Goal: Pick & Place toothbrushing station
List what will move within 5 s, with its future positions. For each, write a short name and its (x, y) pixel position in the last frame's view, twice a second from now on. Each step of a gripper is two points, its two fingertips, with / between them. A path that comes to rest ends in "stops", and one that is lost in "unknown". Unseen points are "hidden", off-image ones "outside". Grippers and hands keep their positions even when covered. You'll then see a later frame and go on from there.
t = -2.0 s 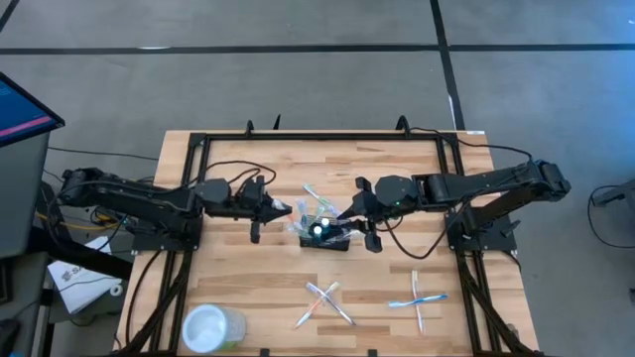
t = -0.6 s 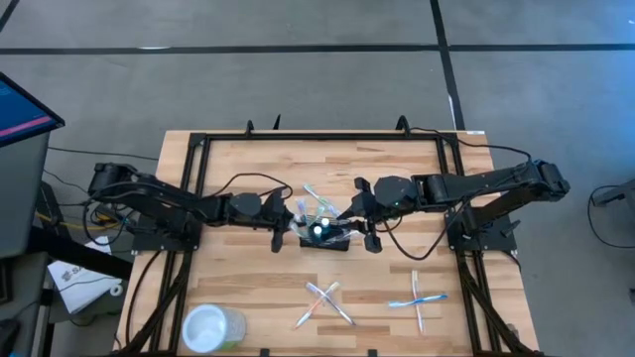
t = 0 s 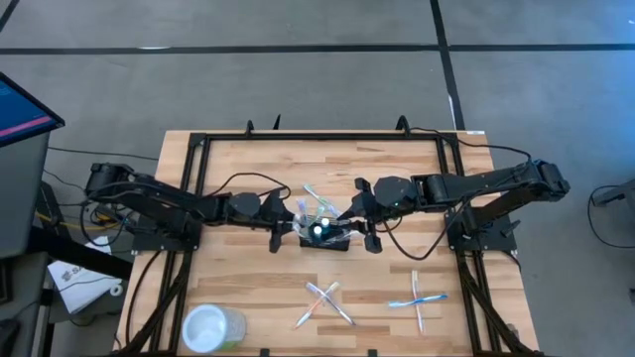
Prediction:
purple toothbrush: (330, 303) (330, 303) (330, 303) (330, 303) (330, 303) (330, 303) (330, 303) (331, 304) (331, 303) (328, 301) (320, 282)
robot's left gripper: (303, 221)/(304, 227) (293, 222)/(293, 227) (284, 239)/(284, 245) (283, 247)/(283, 253) (283, 247)/(283, 252) stops
robot's right gripper: (339, 227)/(338, 221) (341, 233)/(340, 227) (348, 265)/(347, 258) (339, 289)/(339, 283) (335, 296)/(336, 291) (332, 298)/(332, 292) (333, 304)/(334, 298) (334, 309)/(335, 304) (336, 305)/(336, 305) (333, 305)/(333, 305) (325, 284)/(325, 284)

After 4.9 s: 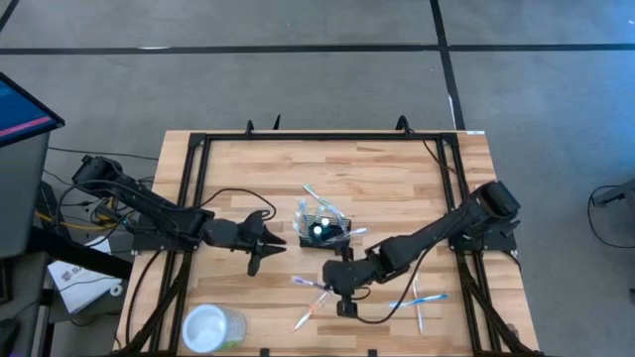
purple toothbrush: (321, 287) (316, 263) (303, 248) (297, 239) (297, 236) (297, 235) (296, 228) (300, 223) (308, 223) stops
robot's left gripper: (286, 243)/(286, 249) (290, 240)/(289, 246) (290, 234)/(289, 245) (290, 227)/(288, 239) (290, 228)/(290, 229) (290, 227)/(290, 227) (289, 221)/(289, 222) (295, 213)/(295, 214) (301, 214)/(301, 214) stops
robot's right gripper: (326, 289)/(326, 289) (321, 264)/(321, 264) (309, 247)/(309, 247) (304, 239)/(304, 239) (302, 235)/(302, 235) (309, 235)/(309, 235) (323, 238)/(323, 238) (329, 245)/(329, 245) (335, 239)/(335, 239) (347, 226)/(347, 226) (366, 208)/(366, 208)

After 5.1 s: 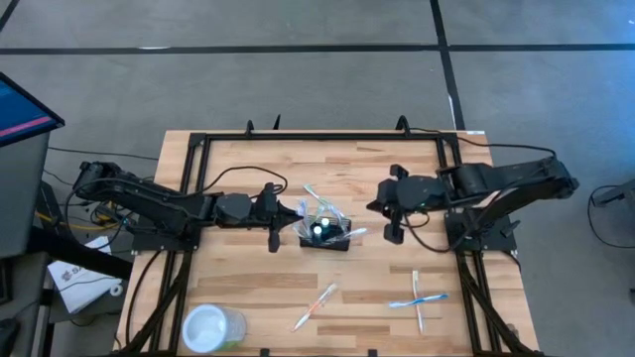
robot's left gripper: (303, 215)/(303, 216) (304, 218)/(304, 219) (310, 223)/(310, 224) (310, 223)/(310, 224) (309, 224)/(309, 228) (308, 224)/(308, 228) (303, 222)/(303, 226) (304, 221)/(305, 226) (297, 221)/(298, 229) (291, 238)/(291, 245) (285, 256)/(286, 262)

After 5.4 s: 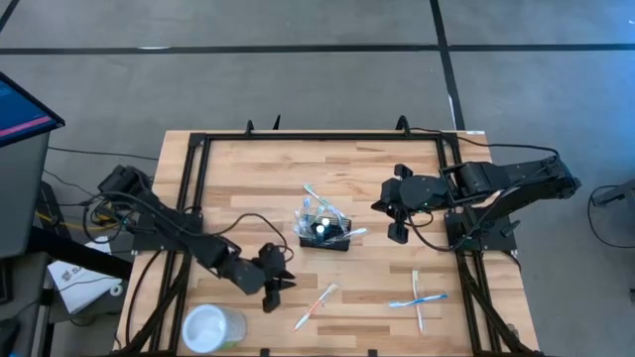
orange toothbrush: (316, 306) (316, 306) (316, 306) (316, 306) (316, 306) (317, 307) (318, 309) (324, 298) (329, 282) (324, 252) (321, 227)
robot's left gripper: (294, 278)/(295, 284) (300, 295)/(302, 301) (304, 303)/(305, 307) (306, 300)/(309, 305) (307, 303)/(310, 309) (311, 308)/(313, 313) (312, 310)/(312, 310) (319, 301)/(319, 301) (325, 283)/(325, 283) (320, 254)/(320, 254) (315, 227)/(315, 227)
robot's right gripper: (373, 207)/(373, 207) (373, 207)/(373, 207) (373, 207)/(373, 207) (374, 207)/(374, 207) (374, 207)/(374, 207) (374, 207)/(374, 207) (374, 207)/(374, 207) (374, 207)/(374, 207) (373, 207)/(373, 207) (363, 205)/(363, 205) (350, 210)/(350, 210)

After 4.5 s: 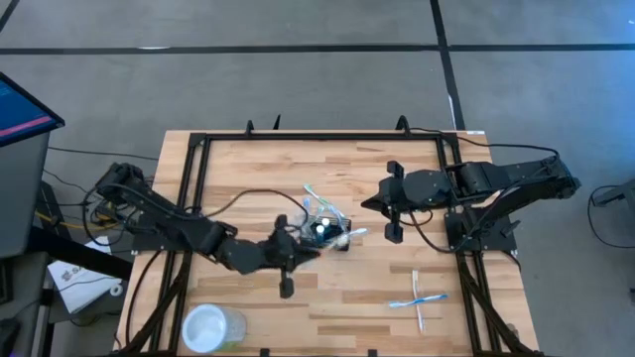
orange toothbrush: (324, 252) (321, 227) (321, 210) (320, 207) (319, 206) (319, 205) (319, 203) (319, 203) (321, 208) (323, 209) (339, 210)
robot's left gripper: (320, 254)/(320, 254) (315, 227)/(315, 227) (320, 210)/(320, 210) (317, 207)/(317, 207) (317, 206)/(317, 206) (318, 206)/(318, 206) (319, 208)/(319, 208) (319, 208)/(319, 208) (319, 208)/(319, 208) (316, 206)/(316, 208) (311, 213)/(312, 216)
robot's right gripper: (363, 205)/(363, 205) (350, 210)/(350, 210) (339, 217)/(339, 216) (337, 213)/(336, 203) (332, 209)/(330, 195) (322, 204)/(321, 193) (322, 202)/(321, 191) (320, 200)/(320, 192) (320, 199)/(320, 198) (326, 199)/(326, 199) (343, 200)/(343, 200)

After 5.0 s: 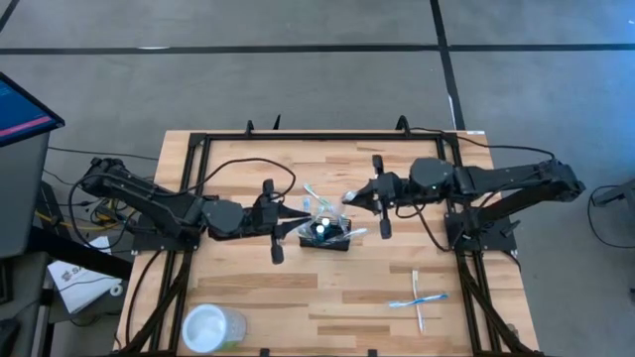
orange toothbrush: (339, 210) (343, 214) (339, 218) (335, 221) (333, 228) (334, 227) (336, 227) stops
robot's left gripper: (311, 213)/(312, 216) (308, 220)/(308, 222) (306, 230)/(306, 232) (306, 230)/(306, 233) (304, 239)/(304, 241) stops
robot's right gripper: (343, 200)/(343, 200) (347, 205)/(347, 205) (350, 210)/(350, 210) (339, 215)/(339, 215) (336, 224)/(336, 224) (336, 223)/(336, 220) (341, 222)/(342, 219) (357, 224)/(357, 221) (359, 223)/(359, 220) (381, 240)/(380, 236) (407, 268)/(407, 264)

